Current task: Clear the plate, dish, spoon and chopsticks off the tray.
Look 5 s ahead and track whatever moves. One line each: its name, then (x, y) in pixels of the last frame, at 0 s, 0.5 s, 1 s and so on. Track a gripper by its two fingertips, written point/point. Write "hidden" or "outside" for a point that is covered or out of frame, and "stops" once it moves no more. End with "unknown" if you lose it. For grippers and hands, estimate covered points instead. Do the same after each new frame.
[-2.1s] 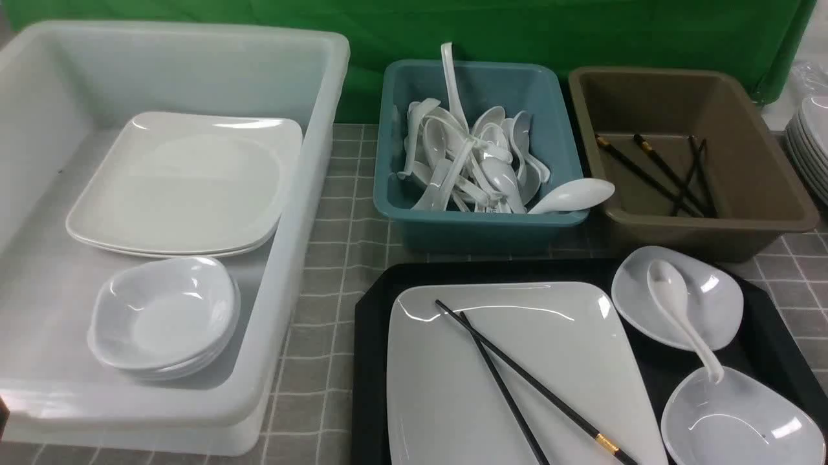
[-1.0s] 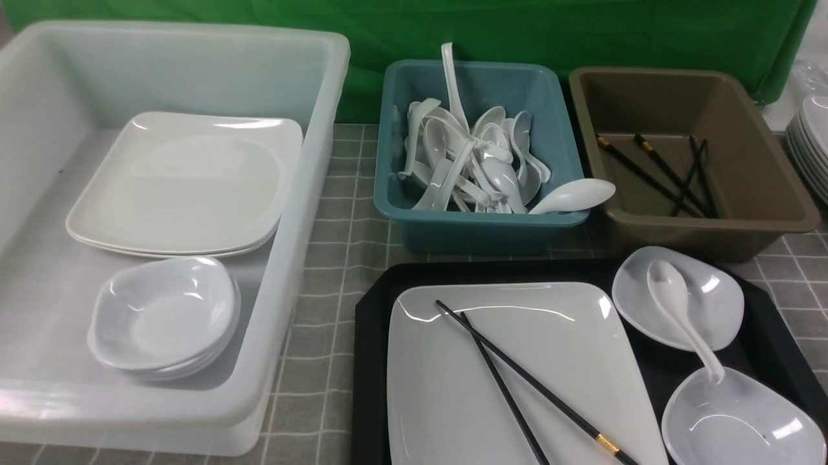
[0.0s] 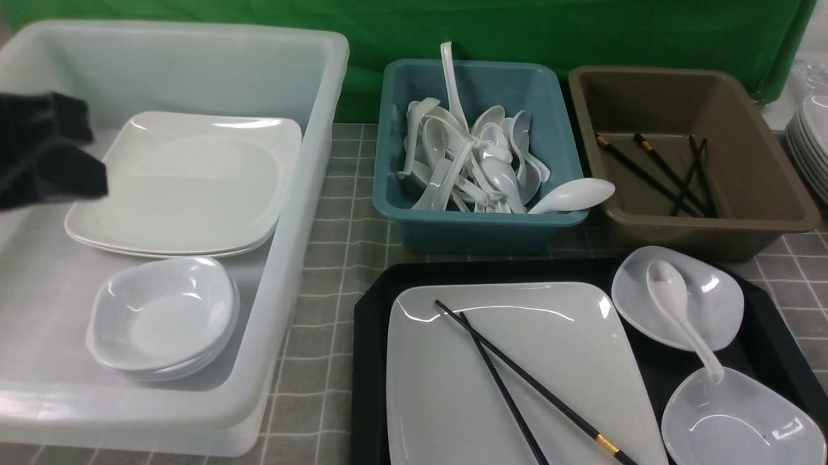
white soup spoon: (681, 311) (681, 311) (681, 311) (683, 314) (642, 282) (571, 226) (499, 169) stops
black chopstick with gold band: (538, 385) (538, 385) (538, 385) (538, 385) (538, 385) (538, 385) (538, 385) (538, 385) (538, 385) (548, 331) (635, 128)
black chopstick with gold band: (507, 394) (507, 394) (507, 394) (507, 394) (507, 394) (507, 394) (507, 394) (507, 394) (507, 394) (548, 338) (631, 132)
robot's left gripper: (93, 175)/(93, 175) (312, 302)/(312, 302) (377, 297)/(377, 297) (423, 295)/(423, 295) (416, 295)/(416, 295) (461, 141)/(461, 142) (455, 159)/(455, 159) (402, 271)/(402, 272) (369, 285)/(370, 285) (366, 281)/(366, 281) (491, 133)/(491, 133)
robot's right gripper: outside (763, 328)/(767, 326) (767, 333)/(778, 333) (671, 331)/(712, 330) (671, 326)/(690, 325) (551, 104)/(568, 103) (557, 112)/(597, 104) (599, 307)/(622, 292) (516, 444)/(568, 399) (543, 384)/(549, 379) (653, 107)/(661, 105)

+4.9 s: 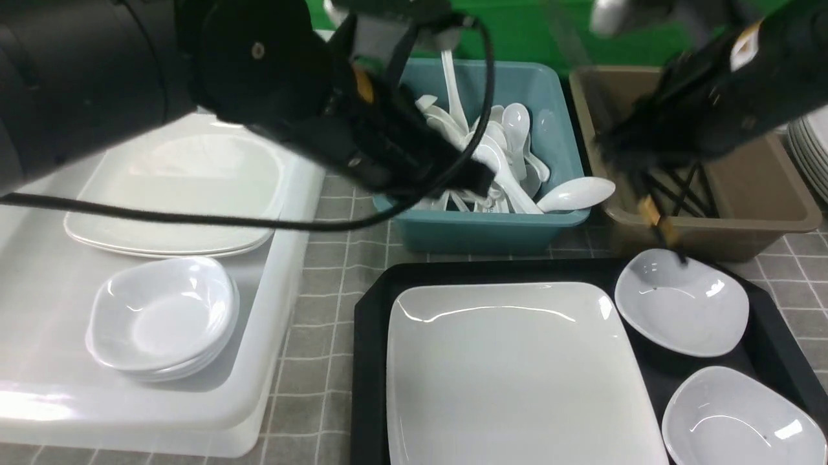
black chopstick with gold band: (620, 142) (695, 71) (685, 119) (676, 166) (674, 176) stops
black chopstick with gold band: (617, 147) (688, 71) (667, 117) (645, 164) (640, 173) stops
large white square plate: (519, 385) (519, 385) (519, 385) (519, 385) (519, 385) (520, 385) (524, 381) (519, 366) (497, 347) (486, 346) (483, 319)
robot's left gripper: (434, 189)/(434, 189) (559, 59)/(559, 59) (454, 193)/(454, 193) (416, 246)/(416, 246) (399, 272)/(433, 292) (407, 297)/(444, 316) (402, 308)/(425, 319) (400, 280)/(409, 284) (385, 240)/(388, 241) (389, 235)/(393, 235) (395, 203)/(399, 203)
robot's right gripper: (613, 171)/(621, 168) (683, 76)/(690, 76) (705, 141)/(740, 138) (820, 238)/(823, 238) (805, 331)/(807, 329) (787, 356)/(789, 353) (785, 336)/(788, 333) (783, 322)/(785, 318) (783, 319)/(785, 316) (781, 302)/(784, 298) (781, 290)/(784, 287)

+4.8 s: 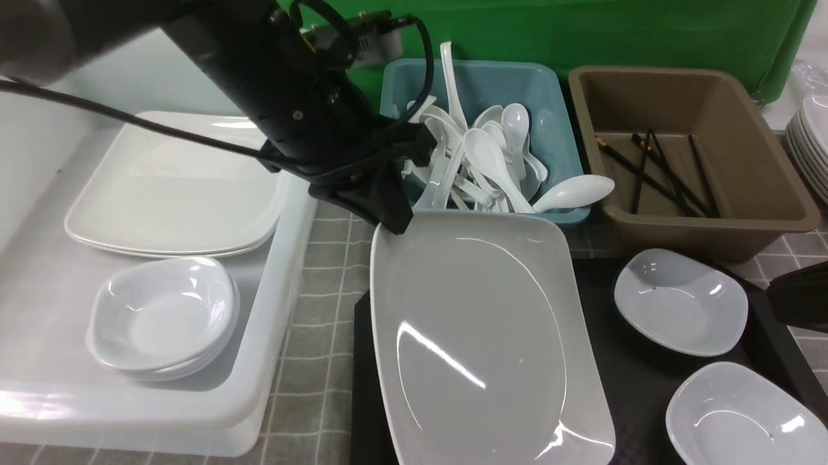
large white square plate: (486, 344) (478, 283) (314, 98) (144, 70) (140, 112) (172, 156) (188, 176) stops
robot's left gripper: (397, 219)/(401, 219) (388, 170)/(392, 170) outside outside (23, 94)/(25, 92) (28, 154)/(42, 144) (5, 137)/(39, 121) (506, 225)/(506, 225) (614, 371)/(660, 397) (492, 250)/(496, 252) (330, 147)/(331, 148)
robot's right gripper: (781, 301)/(784, 297) (777, 282)/(780, 279) (713, 121)/(715, 119) (386, 26)/(389, 24) (308, 32)/(311, 30) (307, 31)/(311, 29) (514, 36)/(517, 35) outside outside (742, 409)/(771, 399) (649, 463)/(704, 440)

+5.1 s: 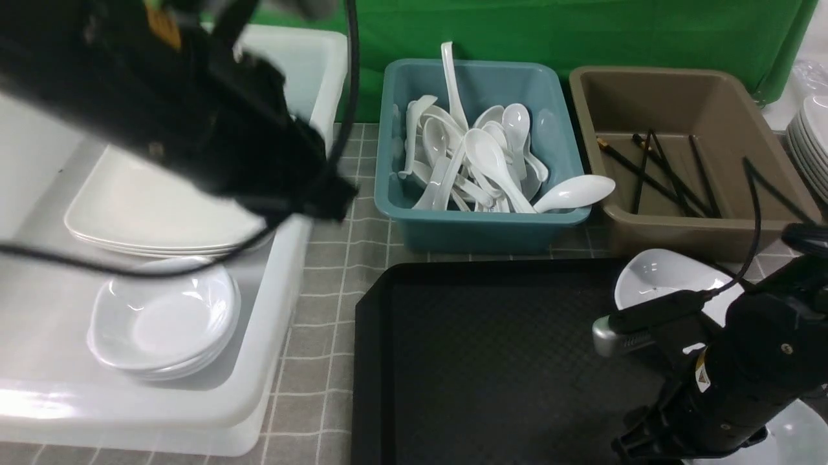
small white dish: (753, 429) (730, 422) (669, 401) (455, 328) (241, 254) (148, 268) (155, 303) (163, 306) stops
small white dish: (682, 302) (680, 301) (679, 300) (679, 300) (679, 300) (679, 300) (679, 300) (679, 300) (679, 300) (683, 300) (590, 274)
robot's left gripper: (330, 197)/(331, 198) (331, 245)/(332, 245) (338, 210)/(339, 210) (183, 148)/(184, 148) outside outside (77, 101)/(78, 101) (449, 280)/(450, 280) (522, 226)/(522, 227) (487, 220)/(488, 220) (344, 167)/(345, 167)
robot's right gripper: (641, 464)/(692, 443) (668, 446)/(682, 440) (695, 390)/(702, 388) (597, 230)/(603, 227) (213, 137)/(220, 131) (133, 271)/(147, 252) (348, 153)/(352, 148) (647, 253)/(656, 249) (617, 338)/(663, 313) (632, 322)/(645, 314) (602, 288)/(608, 284)

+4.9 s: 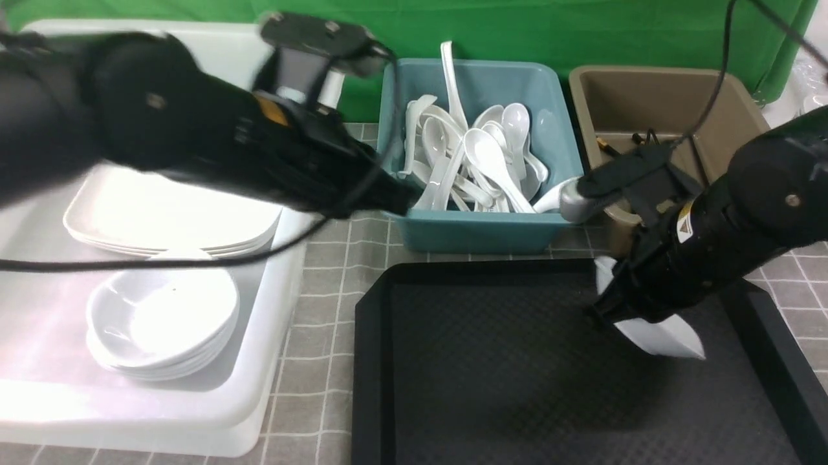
small white dish: (649, 310) (354, 129) (153, 226) (153, 292) (158, 301) stops
robot's left gripper: (383, 193)/(384, 194) (64, 111)/(65, 111) outside outside outside (165, 232)/(166, 232) (133, 272)/(134, 272) (129, 283)/(130, 283) (127, 282)/(128, 283) (122, 281)/(123, 282) outside
robot's right gripper: (621, 305)/(627, 302) (345, 141)/(352, 135) (114, 246)/(122, 239) (121, 298)/(135, 284) (170, 278)/(188, 258) outside outside outside outside stops

